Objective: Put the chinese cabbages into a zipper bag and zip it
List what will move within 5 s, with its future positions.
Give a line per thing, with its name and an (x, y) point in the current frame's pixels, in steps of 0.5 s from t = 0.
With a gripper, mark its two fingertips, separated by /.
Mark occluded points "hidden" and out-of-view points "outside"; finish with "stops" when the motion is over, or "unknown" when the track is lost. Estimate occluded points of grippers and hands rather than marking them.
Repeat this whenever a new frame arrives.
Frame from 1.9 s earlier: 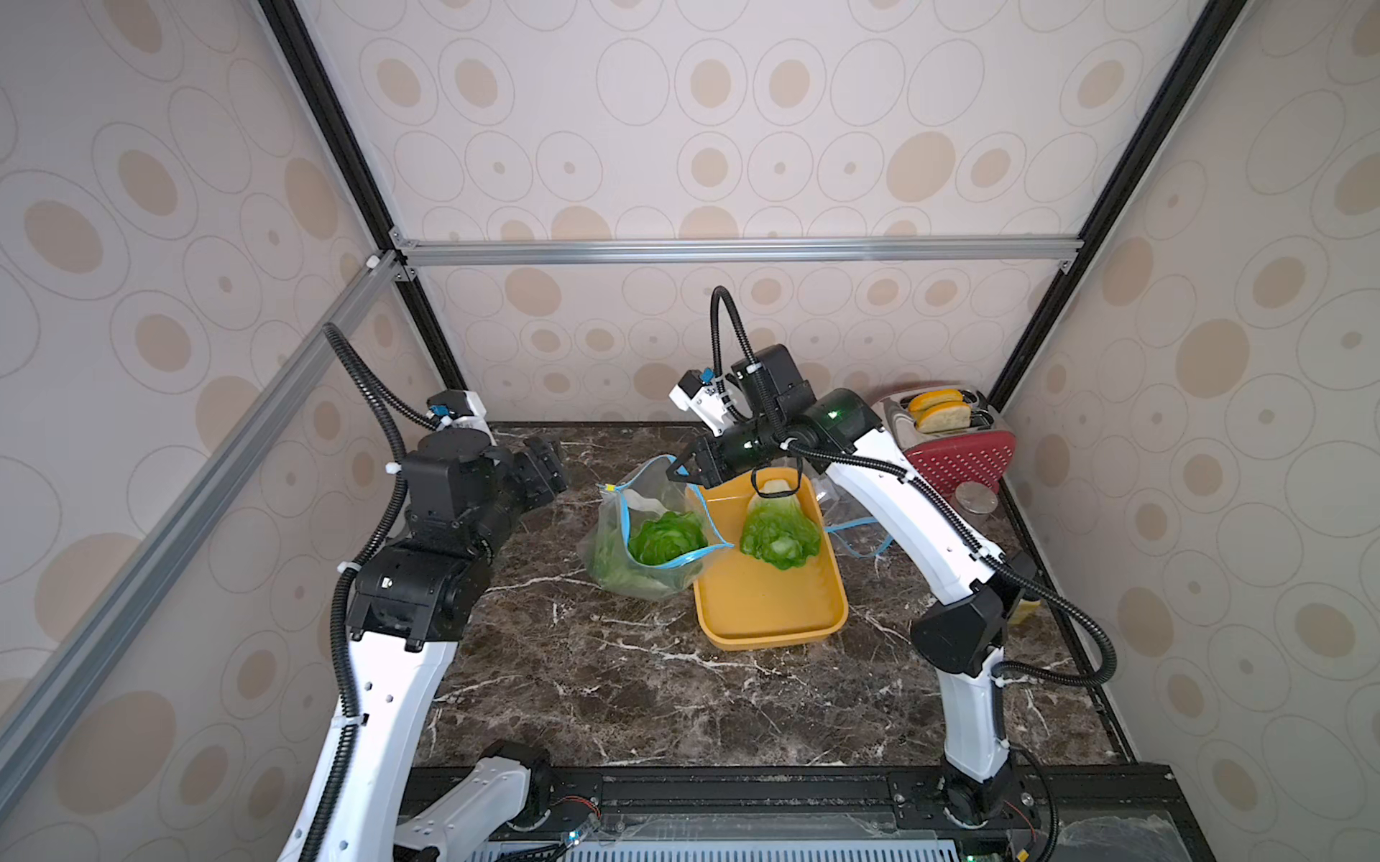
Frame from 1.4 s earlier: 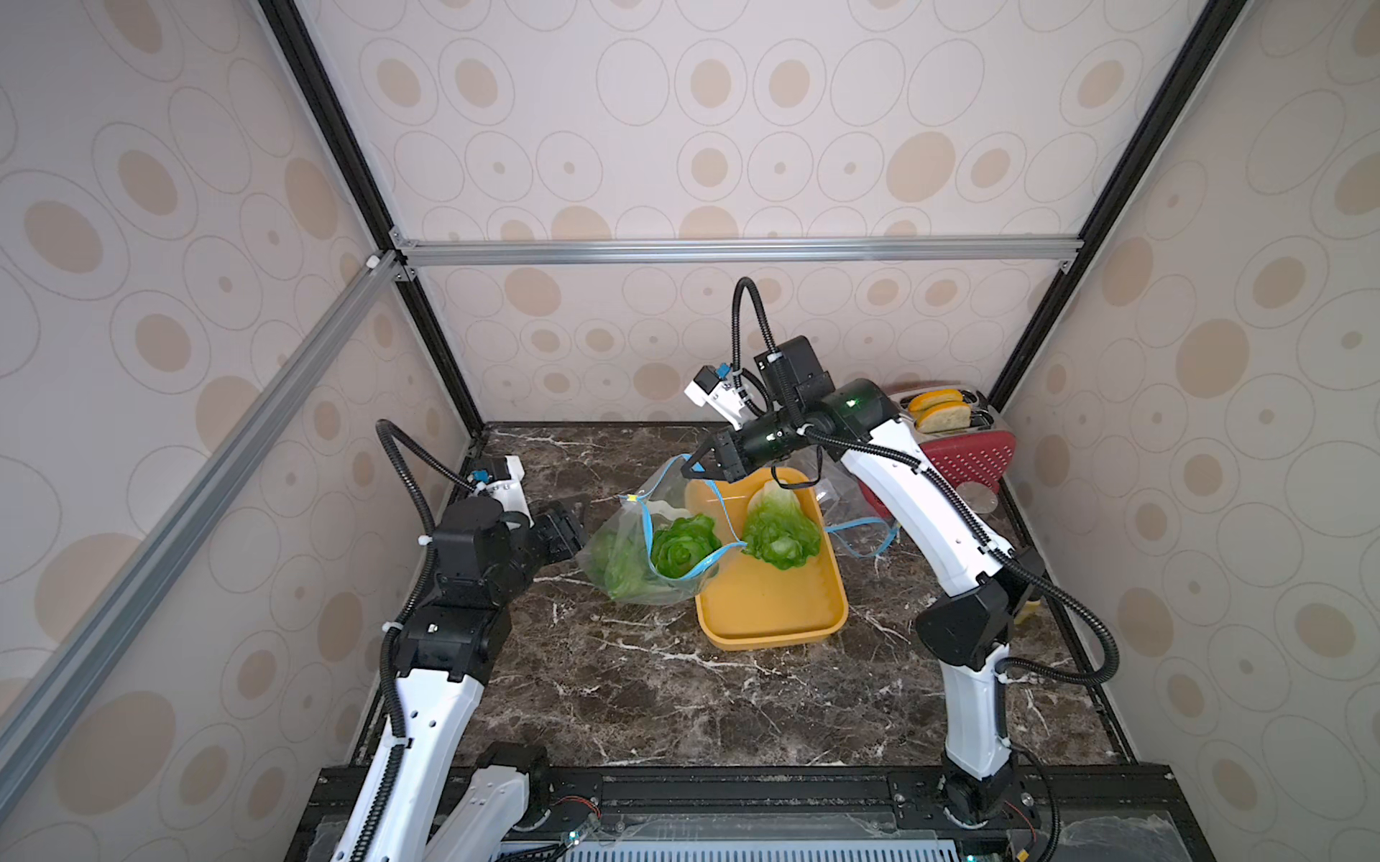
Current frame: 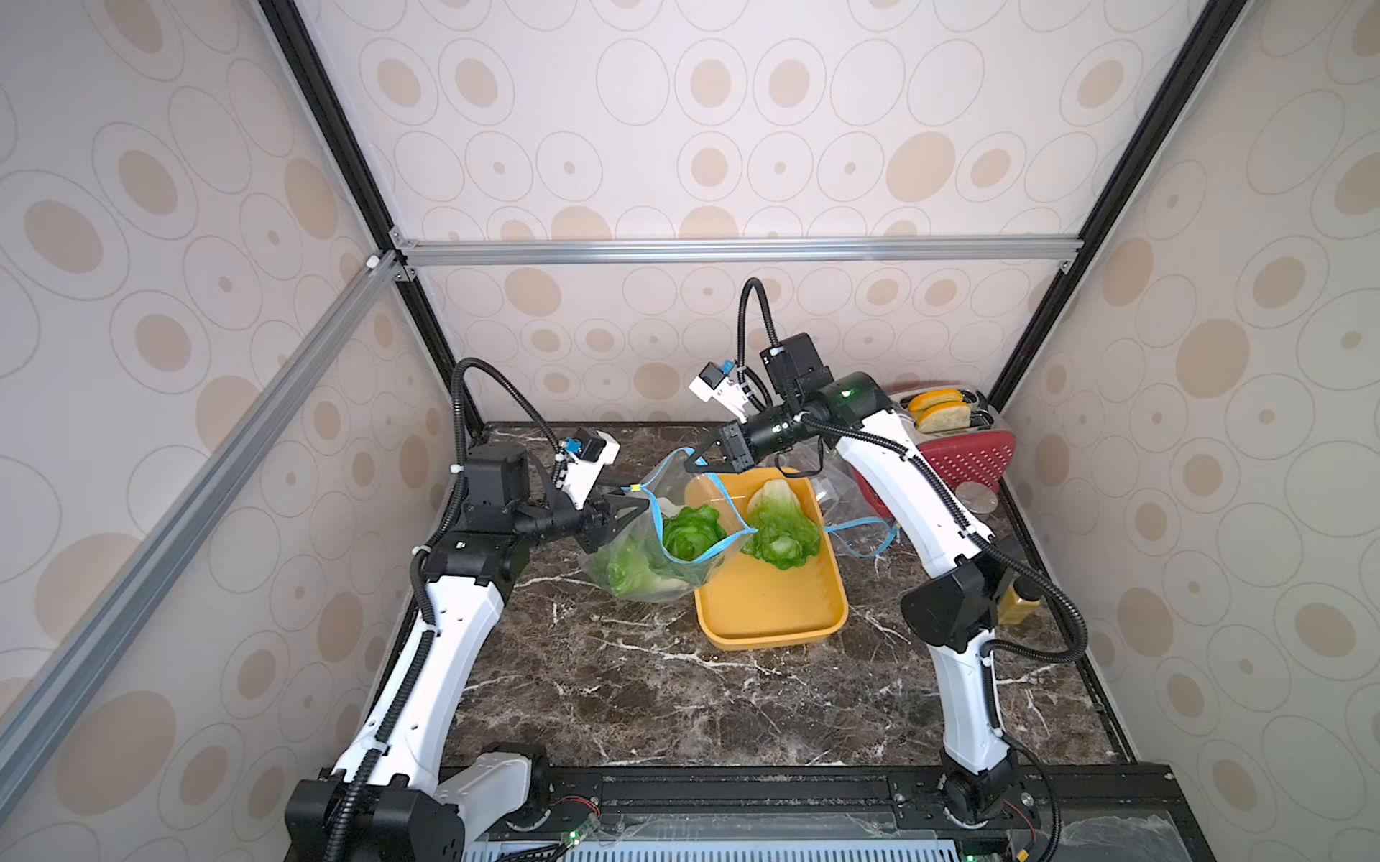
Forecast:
clear zipper bag: (666, 530) (667, 529) (668, 527) (656, 530) (635, 549) (639, 552) stops
chinese cabbage: (690, 532) (693, 531) (694, 524) (686, 527) (672, 547) (675, 547) (676, 552) stops
chinese cabbage: (643, 573) (640, 569) (639, 568) (622, 576) (595, 589) stops
robot's right gripper: (684, 465)/(684, 465) (686, 462)/(686, 462) (684, 460)/(688, 457) (683, 451)/(693, 432) (649, 476)/(654, 451) (633, 485)/(635, 469) (630, 488)/(631, 479) stops

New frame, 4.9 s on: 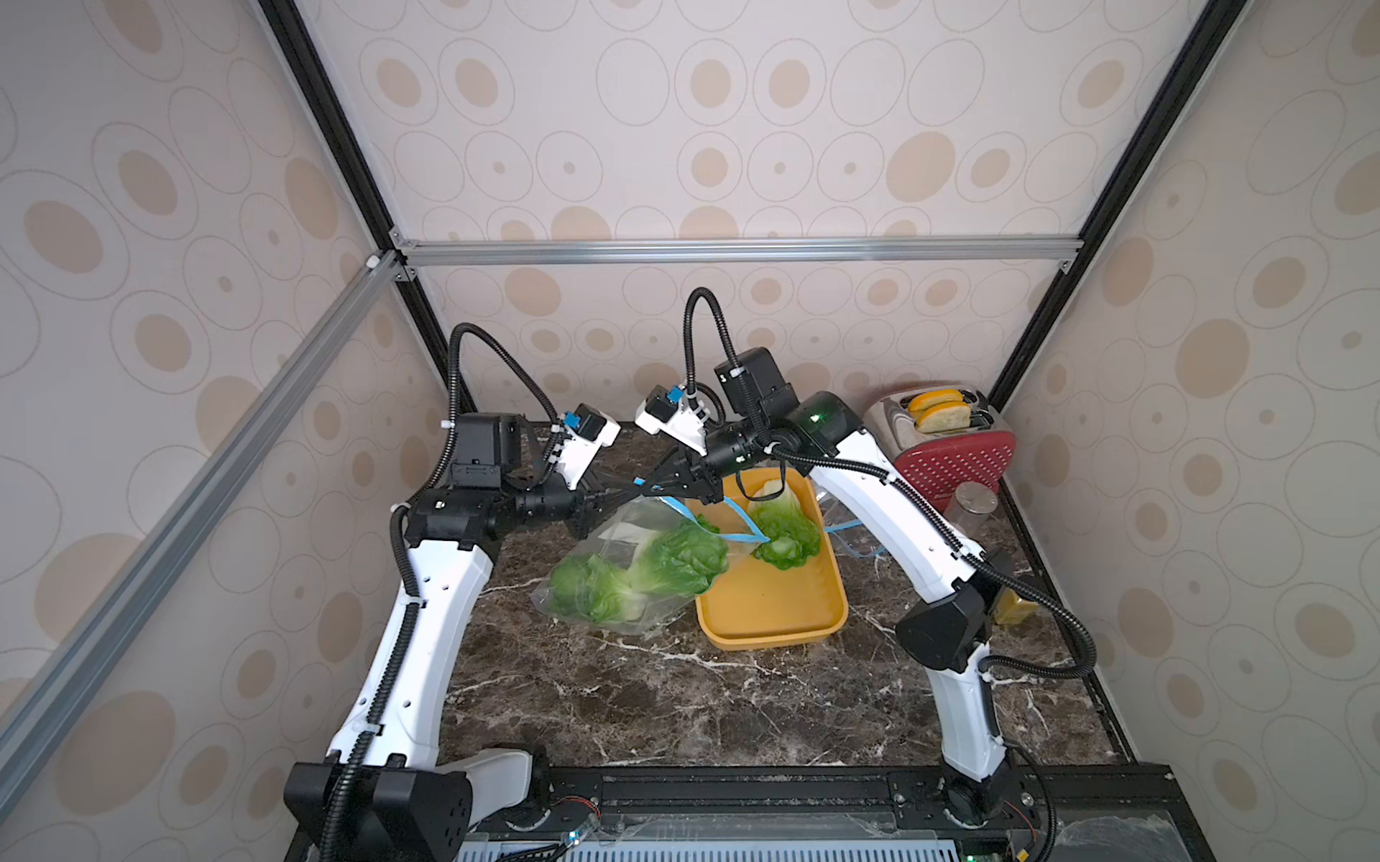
clear zipper bag: (643, 558) (643, 554) (643, 553) (643, 551) (643, 549) (644, 547) (639, 538) (620, 533) (617, 525) (588, 511) (503, 496)
chinese cabbage: (679, 558) (677, 554) (676, 554) (673, 552) (670, 548) (668, 545) (661, 540) (645, 528) (636, 519) (605, 499) (513, 477)
chinese cabbage: (597, 590) (595, 588) (595, 588) (597, 587) (605, 587) (617, 590) (620, 577) (607, 573) (604, 564) (577, 552) (490, 531)
robot's left gripper: (637, 489)/(638, 489) (636, 486)/(637, 486) (635, 486)/(636, 486) (629, 483)/(629, 483) (615, 474)/(615, 474) (598, 469)/(599, 469) (576, 461)/(577, 462) (552, 451)/(553, 451) (543, 445)/(543, 445) (518, 428)/(519, 428) (491, 409)/(492, 409)
robot's right gripper: (639, 488)/(639, 484) (641, 489)/(642, 483) (641, 487)/(641, 484) (638, 485)/(639, 482) (641, 483)/(642, 480) (651, 489)/(651, 487) (676, 506)/(676, 504) (703, 516)/(704, 514) (716, 514)/(717, 512) (692, 490)/(697, 483) (667, 494)/(682, 476)

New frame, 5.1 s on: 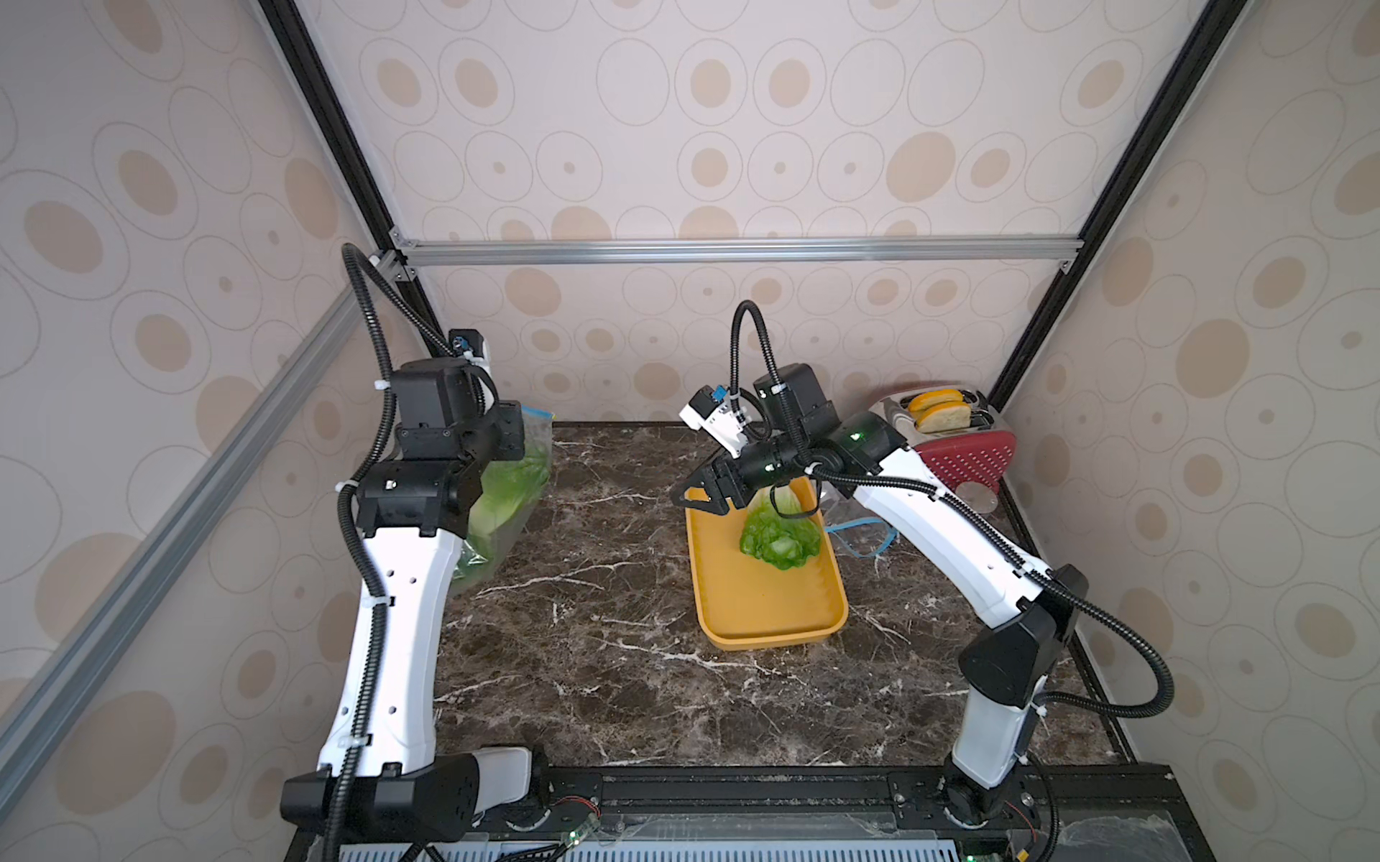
clear zipper bag: (492, 493) (571, 534) (582, 529) (592, 524) stops
clear zipper bag: (828, 487) (828, 487) (828, 487) (828, 487) (828, 487) (828, 487) (829, 485) (831, 471) (794, 457) (687, 509) (620, 554)
chinese cabbage: (500, 474) (591, 517) (595, 507) (599, 496) stops
chinese cabbage: (479, 528) (567, 567) (574, 563) stops
robot's left gripper: (495, 409)/(496, 409) (592, 465)/(593, 465) (591, 445)/(628, 439) (603, 465)/(654, 459) (647, 509)/(698, 506) (641, 510)/(692, 507) (633, 510)/(686, 506) (618, 503)/(674, 503) (576, 485)/(640, 486) (480, 511)/(556, 498) (444, 519)/(526, 504)
robot's right gripper: (670, 497)/(686, 480) (714, 485)/(736, 471) (777, 459)/(814, 453) (837, 504)/(879, 502) (813, 535)/(843, 520) (825, 533)/(846, 519) (836, 516)/(836, 516) (862, 464)/(862, 464) (854, 426)/(854, 426) (697, 468)/(697, 468) (618, 477)/(618, 477)

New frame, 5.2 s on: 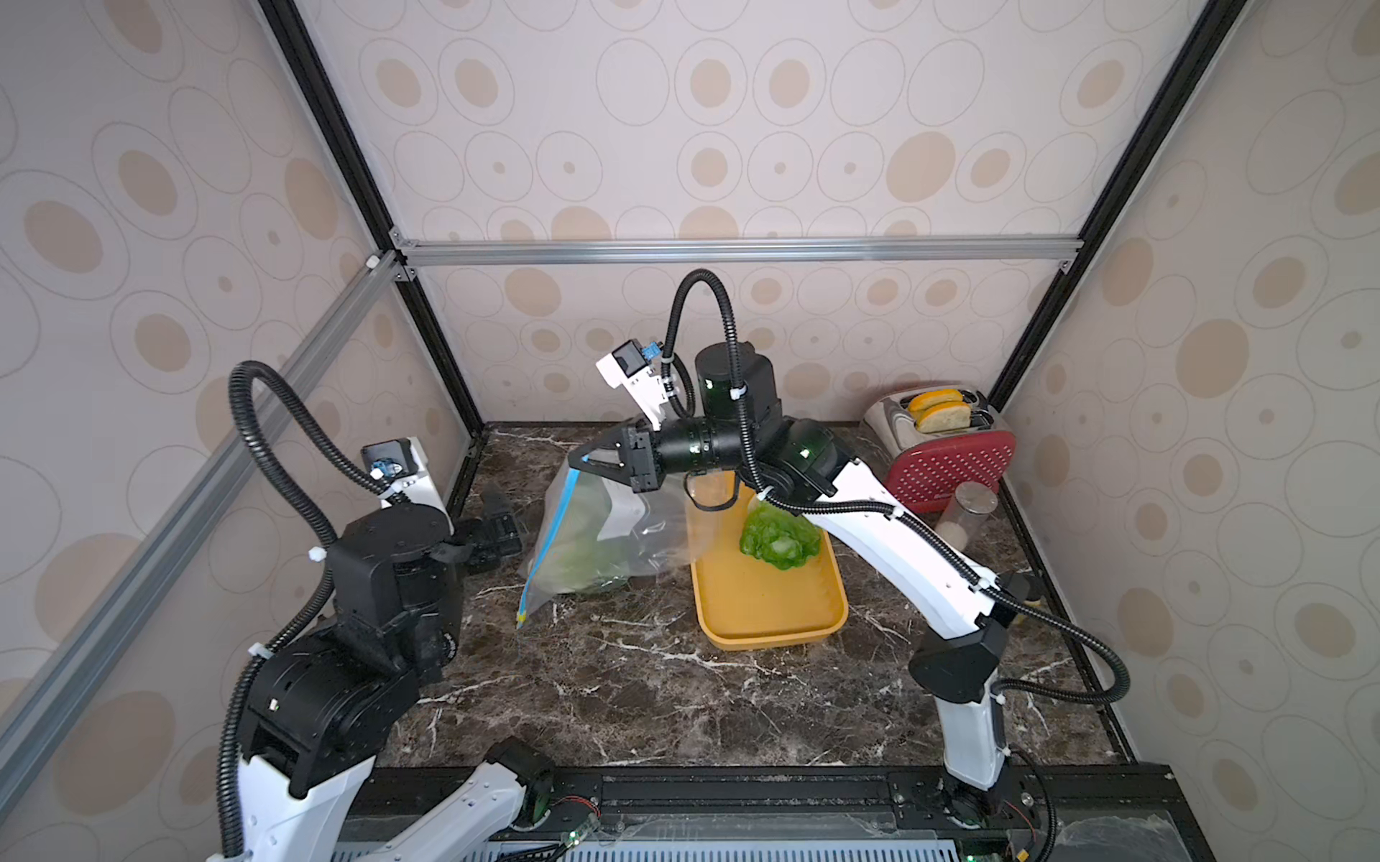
clear zipper bag: (608, 530) (576, 534) (621, 539) (630, 536) (636, 534) (636, 534) (636, 530) (632, 524) (632, 515) (643, 455) (530, 429)
robot's left gripper: (410, 501)/(499, 481) (396, 492)/(491, 478) (538, 526)/(599, 537) (592, 534)/(637, 552) (604, 528)/(646, 548) (612, 533)/(647, 549) (611, 534)/(636, 546) (617, 513)/(635, 521) (637, 513)/(638, 513) (592, 443)/(593, 443) (465, 420)/(466, 420)
robot's right gripper: (566, 455)/(566, 455) (539, 473)/(539, 473) (627, 474)/(627, 474) (664, 465)/(664, 465) (672, 464)/(672, 464) (673, 464)/(673, 464) (675, 466)/(675, 466) (675, 467)/(675, 467) (675, 463)/(685, 463) (705, 445)/(732, 438) (687, 476)/(715, 469)

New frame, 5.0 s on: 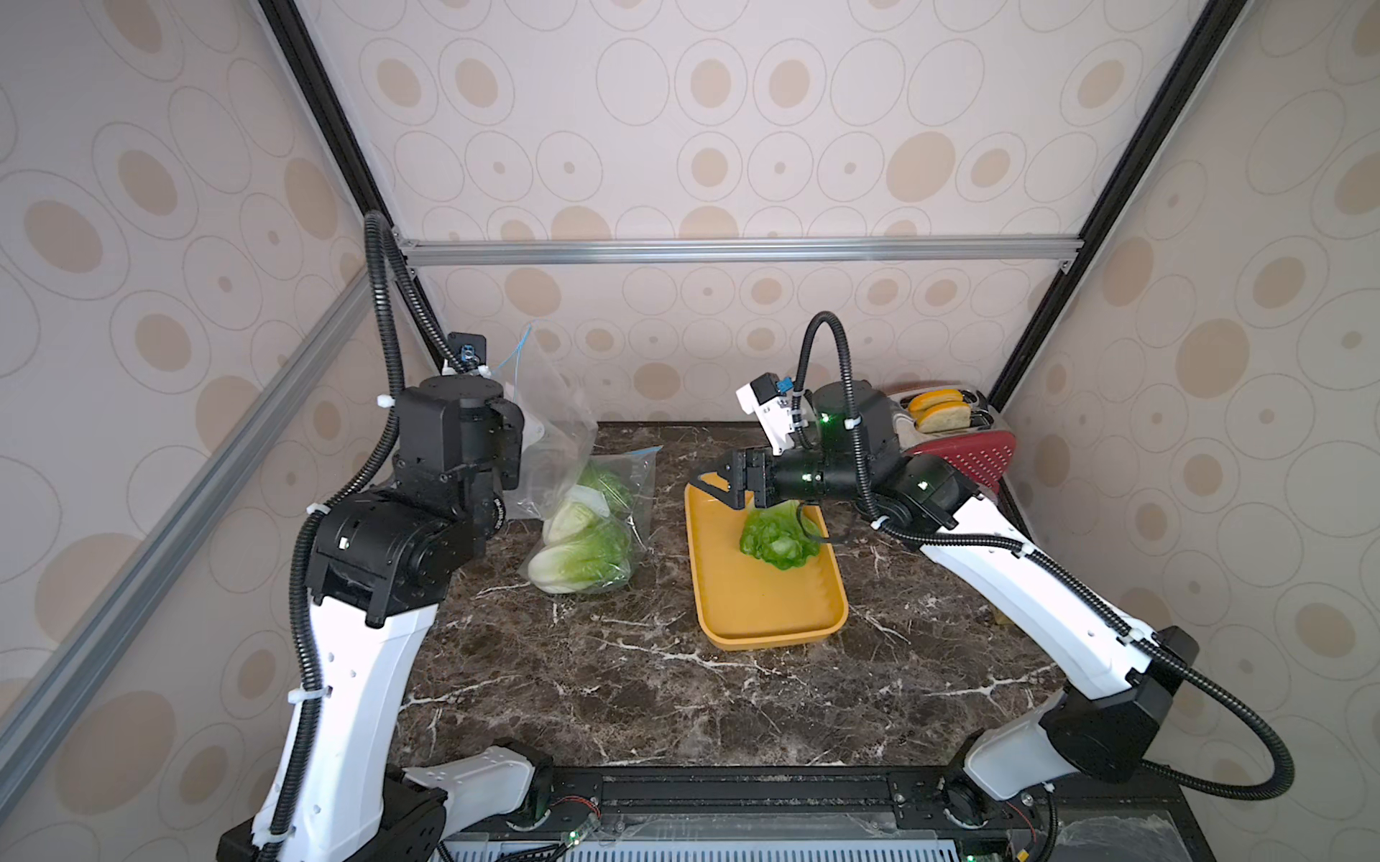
clear zipper bag: (530, 429) (578, 489) (602, 508) (604, 508) (604, 509) (597, 519) (615, 513) (621, 515) stops
robot's left gripper: (465, 420)/(466, 420) (602, 493)/(603, 493) (638, 487)/(639, 487) (648, 485)/(649, 485) (600, 470)/(601, 470) (619, 489)/(620, 489) (639, 484)/(640, 484) (655, 490)/(655, 490) stops
robot's right gripper: (687, 476)/(715, 469) (662, 493)/(689, 495) (652, 500)/(678, 505) (633, 487)/(653, 493) (662, 521)/(674, 523) (656, 521)/(678, 524) (733, 467)/(773, 471) (749, 502)/(799, 498) (755, 524)/(804, 521) (761, 523)/(794, 522) (762, 516)/(789, 515)

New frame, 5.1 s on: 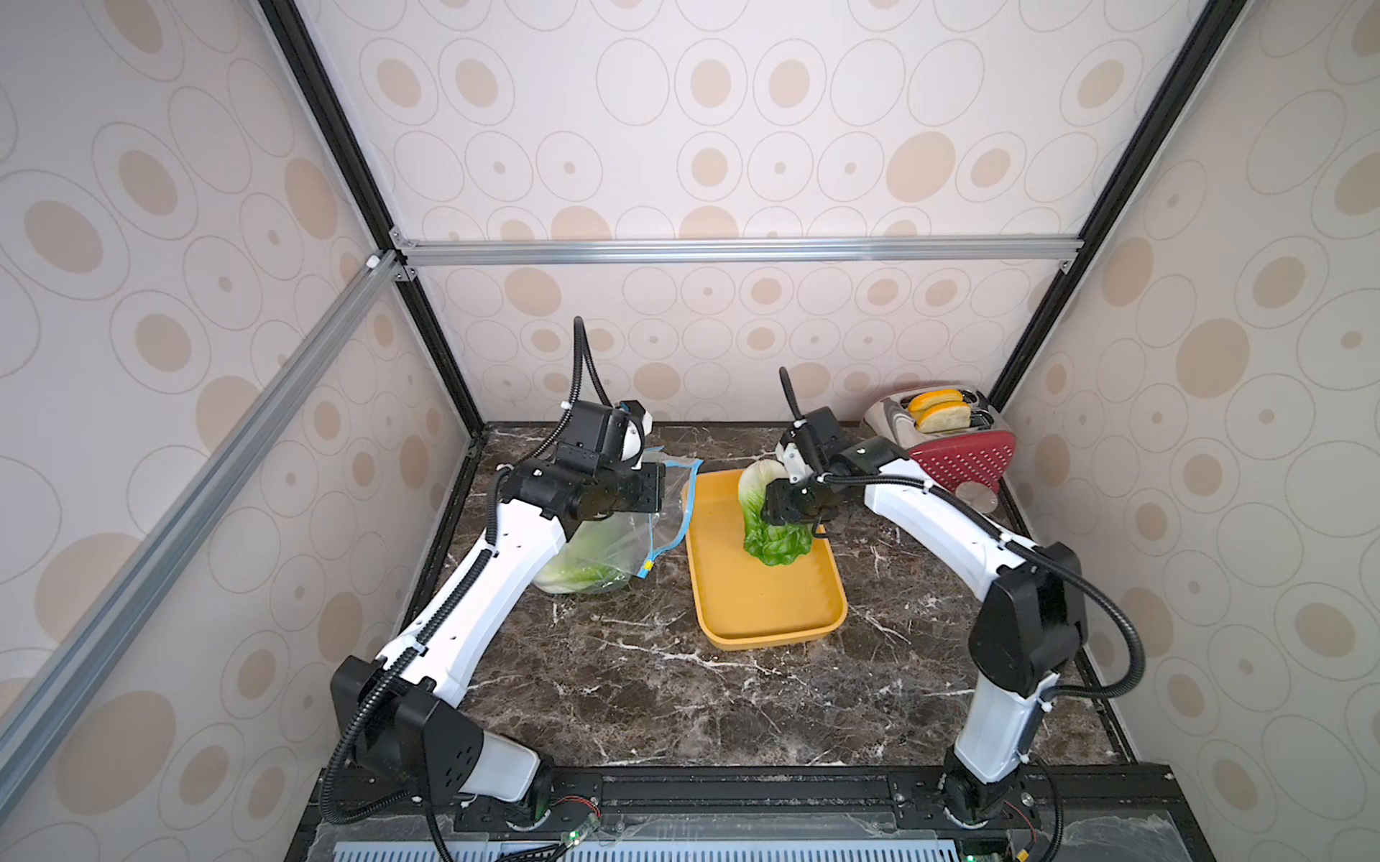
clear zipper bag: (627, 513) (636, 509) (636, 505) (637, 498) (641, 500) (641, 509) (634, 502) (644, 492) (653, 495) (667, 474) (647, 489)
chinese cabbage: (772, 515) (772, 504) (724, 505) (721, 520) (721, 529) (730, 524) (727, 515) (720, 526) (718, 526) (722, 490) (720, 498)
robot's left gripper: (662, 487)/(663, 487) (672, 481)/(673, 481) (678, 480)/(679, 480) (677, 467)/(679, 467) (701, 486)/(702, 486) (677, 499)/(678, 499) (677, 488)/(678, 488) (698, 470)/(698, 470) (703, 483)/(704, 483) (708, 493)/(709, 493) (704, 465)/(704, 465)
robot's right gripper: (764, 513)/(791, 512) (764, 511)/(783, 507) (716, 511)/(729, 509) (717, 530)/(732, 528) (712, 529)/(728, 526) (731, 520)/(746, 518) (720, 520)/(732, 520) (719, 526)/(732, 525) (711, 518)/(723, 520) (721, 479)/(732, 490) (711, 465)/(737, 490)

